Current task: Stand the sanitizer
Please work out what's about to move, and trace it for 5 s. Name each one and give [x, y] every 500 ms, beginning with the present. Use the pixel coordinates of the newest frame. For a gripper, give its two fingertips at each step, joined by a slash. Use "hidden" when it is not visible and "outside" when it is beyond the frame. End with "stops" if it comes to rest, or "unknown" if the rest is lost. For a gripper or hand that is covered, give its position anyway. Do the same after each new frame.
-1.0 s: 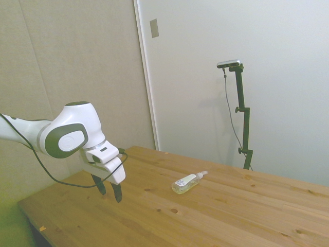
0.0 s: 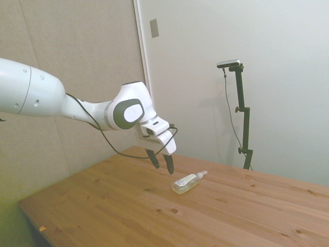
clear sanitizer pump bottle: [188, 183] [188, 183] [188, 183] [188, 183] [188, 183] [188, 183] [188, 183] [189, 183] [190, 178] [191, 168] [188, 162]
gripper: [168, 176]/[155, 171] [186, 169]/[174, 164] [196, 165]/[185, 160] [201, 169]/[190, 165] [205, 173]/[194, 168] [207, 177]/[196, 171] [207, 177]/[200, 174] [206, 176]/[204, 175] [207, 171]/[207, 171] [203, 151]/[203, 151] [192, 143]/[192, 143]

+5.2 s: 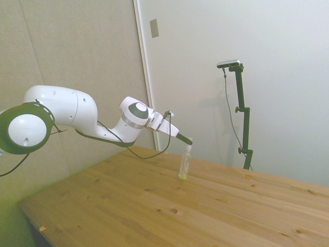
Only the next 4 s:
gripper: [189, 142]/[189, 142] [185, 144]/[185, 144] [185, 144]/[185, 144] [184, 145]/[184, 145] [183, 146]/[183, 145] [183, 148]/[182, 145] [179, 148]/[176, 144] [174, 149]/[169, 145] [167, 156]/[158, 152]

